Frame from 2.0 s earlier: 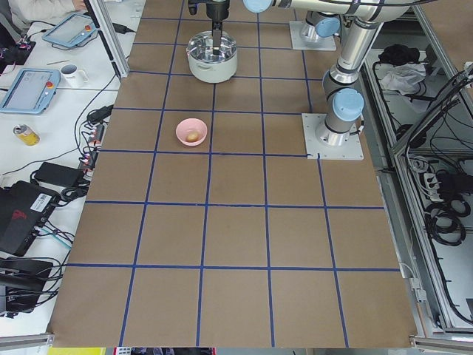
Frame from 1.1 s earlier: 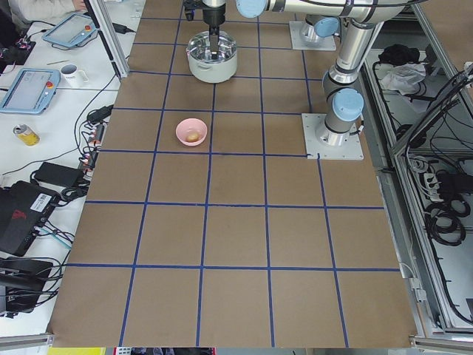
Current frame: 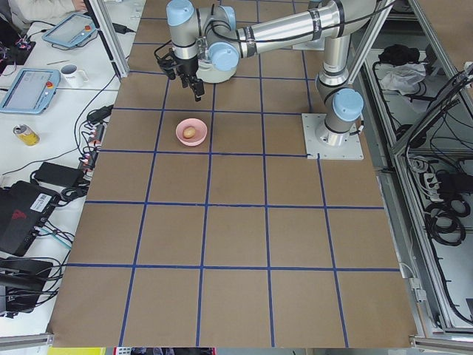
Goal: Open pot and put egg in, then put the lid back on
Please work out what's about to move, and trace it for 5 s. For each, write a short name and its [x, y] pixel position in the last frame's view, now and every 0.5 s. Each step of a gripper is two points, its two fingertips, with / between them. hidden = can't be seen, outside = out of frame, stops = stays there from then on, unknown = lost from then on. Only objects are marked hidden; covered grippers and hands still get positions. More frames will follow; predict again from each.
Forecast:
brown egg: [189, 132] [190, 134] [191, 135] [192, 137] [191, 136] [191, 136] [190, 136] [190, 136] [189, 135] [191, 123] [192, 109]
robot's left gripper: [198, 101]/[186, 88] [189, 111]/[177, 98] [192, 119]/[181, 107] [198, 129]/[187, 118] [199, 135]/[188, 124] [199, 136]/[189, 126] [198, 139]/[189, 128] [199, 139]/[189, 129] [197, 138]/[191, 132] [195, 137]/[190, 131] [198, 123]/[192, 117]
robot's right gripper: [218, 1]/outside [214, 25]/[217, 14] [214, 38]/[216, 27] [213, 43]/[216, 31] [212, 44]/[214, 33] [211, 45]/[214, 34] [211, 46]/[213, 36] [211, 45]/[212, 40] [210, 37]/[212, 32] [213, 3]/outside outside

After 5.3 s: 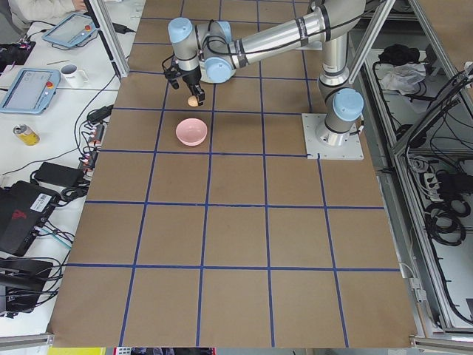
brown egg: [193, 101] [201, 66] [208, 40] [210, 46] [212, 50] [212, 53] [212, 55] stops
robot's left gripper: [201, 104]/[196, 98] [204, 67]/[201, 60] [216, 44]/[215, 37] [214, 54]/[215, 47] [215, 57]/[216, 51] [215, 60]/[216, 54] [215, 61]/[216, 55] [214, 50]/[216, 37] [214, 44]/[214, 30] [221, 44]/[217, 30] [221, 55]/[217, 40]
robot's right gripper: outside outside outside outside outside outside outside outside outside outside [211, 8]/[209, 2]

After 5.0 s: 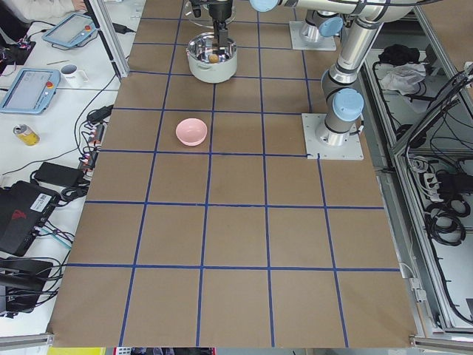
glass pot lid: [209, 13] [210, 28] [210, 37] [211, 41] [211, 43] stops
robot's right gripper: [210, 9]/[209, 3] [208, 30]/[206, 24] [211, 37]/[209, 31] [212, 41]/[210, 35] [212, 43]/[210, 37] stops

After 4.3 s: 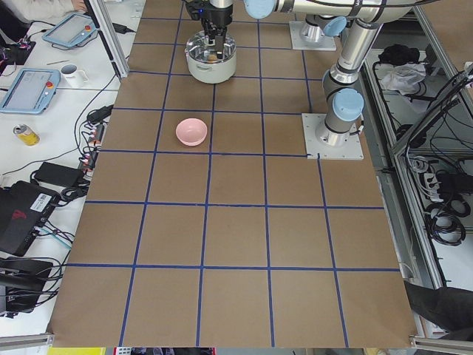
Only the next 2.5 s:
robot's right gripper: [211, 45]/[208, 39] [212, 45]/[208, 40] [214, 42]/[208, 31] [218, 11]/outside outside outside

